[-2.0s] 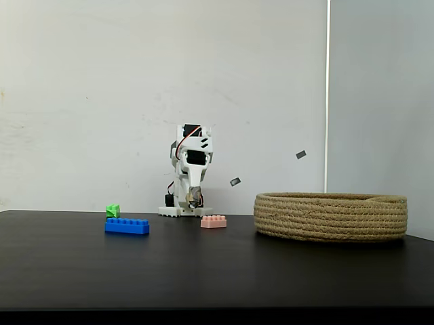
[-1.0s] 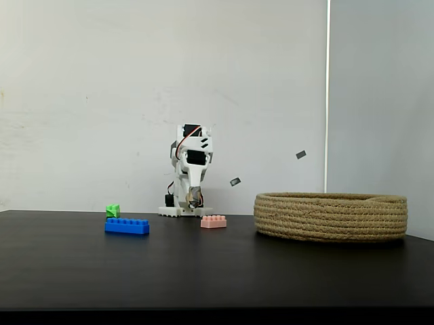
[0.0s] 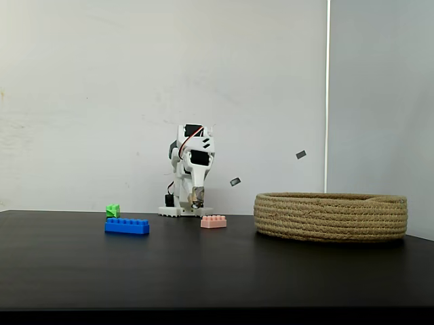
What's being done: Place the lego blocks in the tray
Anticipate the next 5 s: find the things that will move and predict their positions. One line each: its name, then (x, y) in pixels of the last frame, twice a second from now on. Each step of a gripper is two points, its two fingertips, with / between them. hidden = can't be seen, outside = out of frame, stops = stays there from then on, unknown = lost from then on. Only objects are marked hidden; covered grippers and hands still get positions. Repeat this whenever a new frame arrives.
blue lego block: (127, 226) (127, 226) (127, 226) (127, 226) (146, 207) (171, 183) (191, 163) hidden hidden hidden hidden
gripper: (197, 201)/(197, 201) (200, 199)/(200, 198) (183, 199)/(178, 186) (146, 222)/(128, 213) (137, 242)/(111, 236) (138, 238)/(132, 236) (207, 161)/(205, 156) (278, 166)/(279, 161) (284, 184)/(290, 166) (209, 192)/(221, 181) (201, 215)/(222, 213)

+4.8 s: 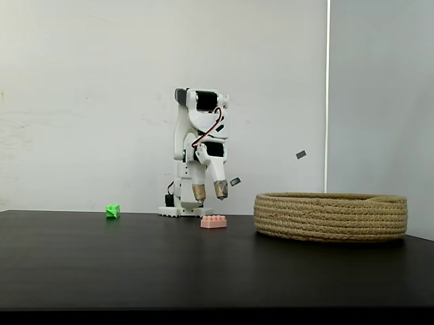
pink lego block: (214, 221) (214, 221) (212, 221) (242, 200) (273, 179) (292, 167) hidden hidden hidden hidden hidden
gripper: (204, 207)/(221, 202) (197, 224)/(219, 227) (199, 231)/(212, 232) (206, 216)/(209, 217) (257, 167)/(256, 162) (290, 182)/(285, 169) (230, 182)/(232, 168) (172, 190)/(145, 183) (142, 201)/(99, 199) (109, 206)/(69, 197) (102, 214)/(69, 203)

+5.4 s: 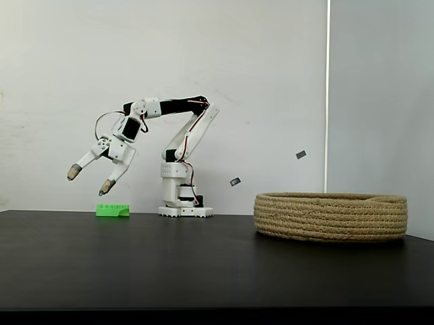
green lego block: (113, 211) (113, 211) (113, 211) (113, 211) (113, 211) (113, 211) (113, 211) (111, 209) (113, 194) (164, 155) (250, 148)
gripper: (96, 194)/(65, 178) (99, 185)/(99, 185) (72, 206)/(61, 200) (101, 212)/(95, 213) (98, 192)/(94, 192) (112, 208)/(110, 210) (106, 221)/(103, 222) (105, 224)/(104, 224) (99, 200)/(97, 197) (174, 162)/(172, 155) (265, 158)/(264, 149)

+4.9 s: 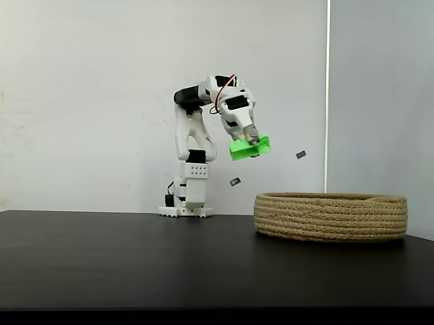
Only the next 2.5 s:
gripper: (255, 151)/(254, 143) (283, 175)/(285, 145) (201, 158)/(201, 158) (177, 179)/(177, 179) (176, 202)/(176, 202) (175, 202)/(175, 202)

